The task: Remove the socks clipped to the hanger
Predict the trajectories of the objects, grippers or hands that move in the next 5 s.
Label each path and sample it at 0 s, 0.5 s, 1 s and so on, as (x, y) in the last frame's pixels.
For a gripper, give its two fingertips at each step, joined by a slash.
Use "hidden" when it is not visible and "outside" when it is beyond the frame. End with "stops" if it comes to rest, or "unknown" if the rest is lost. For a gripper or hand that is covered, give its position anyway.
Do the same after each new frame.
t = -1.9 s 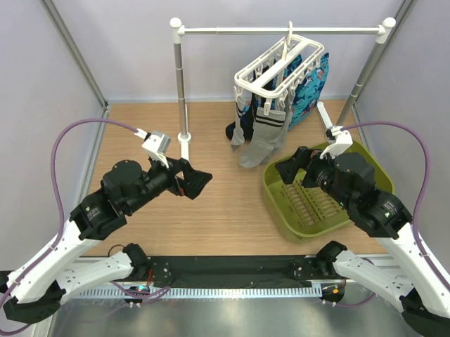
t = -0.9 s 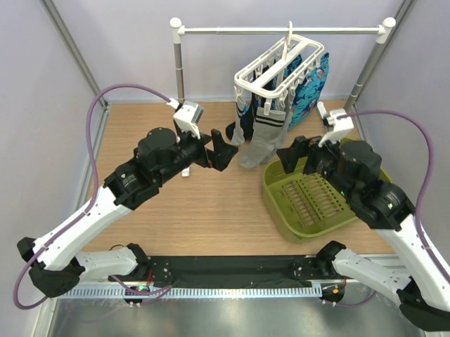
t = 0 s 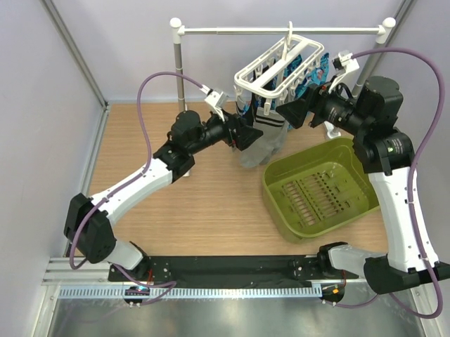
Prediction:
robot's left gripper: (246, 121)/(262, 131) (254, 127)/(268, 138) (250, 122)/(264, 133) (253, 115)/(265, 127) (264, 130)/(265, 131) (267, 136)/(268, 136) (266, 136)/(266, 136) (268, 135)/(268, 135) (269, 133)/(269, 133) (268, 138)/(268, 138) (266, 139)/(267, 139)
robot's right gripper: (278, 107)/(296, 100) (275, 116)/(289, 107) (274, 117)/(288, 107) (275, 120)/(290, 108) (273, 116)/(288, 105) (271, 114)/(285, 104) (269, 106)/(282, 98) (267, 106)/(277, 100) stops

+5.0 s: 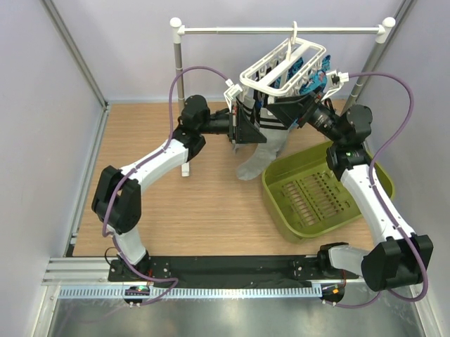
grey striped sock: (266, 145) (266, 145) (266, 146) (266, 146) (260, 158) (274, 161) (282, 167) (292, 178) (311, 190) (294, 195) (294, 197)
robot's left gripper: (266, 139)/(267, 139) (266, 139)/(266, 139) (268, 141)/(268, 141) (268, 142)/(268, 142) (263, 147)/(264, 147) (276, 142)/(276, 142) (285, 149)/(285, 149) (298, 167)/(299, 167) (309, 174)/(310, 174) (292, 182)/(306, 180) (283, 182)/(304, 183)
robot's right gripper: (269, 105)/(278, 99) (269, 103)/(276, 99) (270, 102)/(276, 98) (273, 100)/(273, 100) (272, 102)/(273, 101) (271, 102)/(273, 101) (271, 101)/(272, 100) (271, 102)/(272, 102) (271, 103)/(273, 102) (270, 105)/(275, 104) (279, 117)/(294, 116)

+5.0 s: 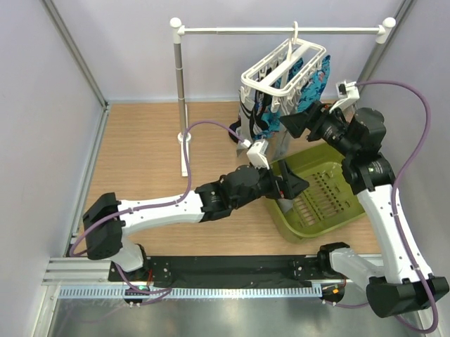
robot's left gripper: (286, 180)/(307, 182) (303, 171)/(329, 176) (292, 183)/(318, 195) (238, 147)/(262, 149) (256, 135)/(276, 141) (264, 129)/(283, 136) (275, 129)/(288, 133) (282, 133)/(282, 134) (284, 136)/(284, 136) (285, 143)/(285, 143) (289, 147)/(289, 148)
robot's right gripper: (282, 117)/(298, 116) (326, 87)/(351, 94) (338, 91)/(369, 100) (299, 118)/(322, 121) (287, 114)/(305, 114) (288, 103)/(306, 102) (289, 101)/(306, 101) (294, 100)/(310, 101) (293, 101)/(309, 102) (291, 100)/(308, 99) (286, 98)/(301, 97)

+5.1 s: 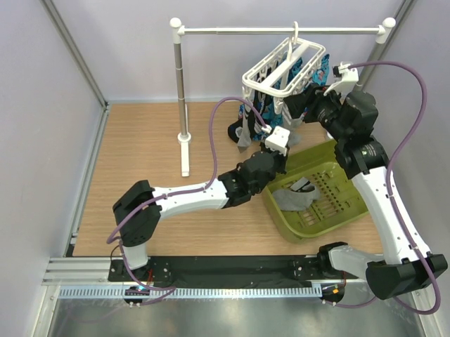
grey striped sock: (289, 131) (290, 132) (290, 133) (290, 133) (288, 137) (302, 165) (293, 174) (291, 181) (296, 190) (301, 201) (301, 201)
robot's left gripper: (288, 147)/(289, 147) (289, 149)/(290, 149) (289, 149)/(290, 149) (288, 150)/(289, 150) (287, 151)/(287, 151) (301, 145)/(301, 146) (295, 172)/(308, 176) (287, 163)/(308, 170) (306, 160)/(325, 165) (294, 177)/(314, 183) (266, 150)/(286, 153)
robot's right gripper: (287, 97)/(301, 96) (284, 96)/(297, 95) (288, 95)/(293, 95) (288, 94)/(294, 95) (287, 95)/(292, 95) (287, 96)/(292, 96) (286, 99)/(292, 99) (286, 111)/(301, 111) (300, 118)/(327, 121) (313, 117)/(342, 121) (304, 110)/(331, 114)

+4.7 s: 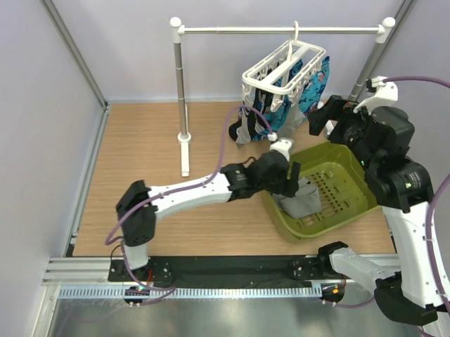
robot's left gripper: (279, 180)/(298, 186) (265, 138)/(285, 142) (272, 132)/(290, 139) (271, 130)/(286, 137) (271, 131)/(283, 138) (272, 132)/(279, 136) (279, 131)/(285, 135) (280, 139)/(280, 139) (285, 143)/(286, 143) (290, 150)/(290, 151) (290, 152)/(291, 152)
robot's right gripper: (310, 113)/(340, 118) (300, 108)/(322, 112) (308, 110)/(327, 115) (328, 108)/(347, 115) (341, 93)/(362, 100) (336, 96)/(358, 99) (337, 96)/(361, 98) (336, 100)/(359, 104) (322, 102)/(342, 108) (311, 97)/(327, 100) (307, 90)/(322, 92)

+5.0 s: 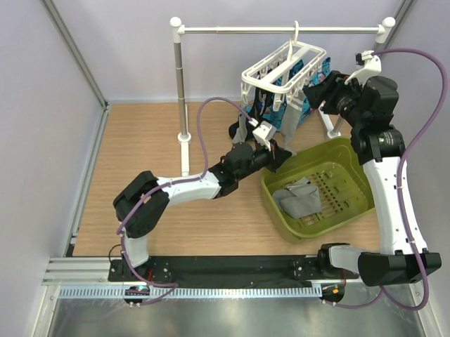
grey sock with white stripes: (290, 128) (290, 129) (291, 130) (292, 130) (293, 131) (295, 138) stops
robot's left gripper: (291, 152)/(291, 153) (291, 155)/(291, 155) (293, 158)/(293, 158) (295, 158)/(295, 158) (298, 157)/(298, 157) (300, 159)/(300, 159) (301, 159)/(302, 159) stops
robot's right gripper: (307, 90)/(321, 92) (301, 86)/(317, 86) (299, 85)/(314, 86) (296, 84)/(311, 85) (295, 87)/(310, 88) (296, 82)/(310, 83) (292, 83)/(305, 84) (292, 84)/(303, 85) (293, 85)/(303, 86) (300, 79)/(312, 81) (296, 81)/(312, 84)

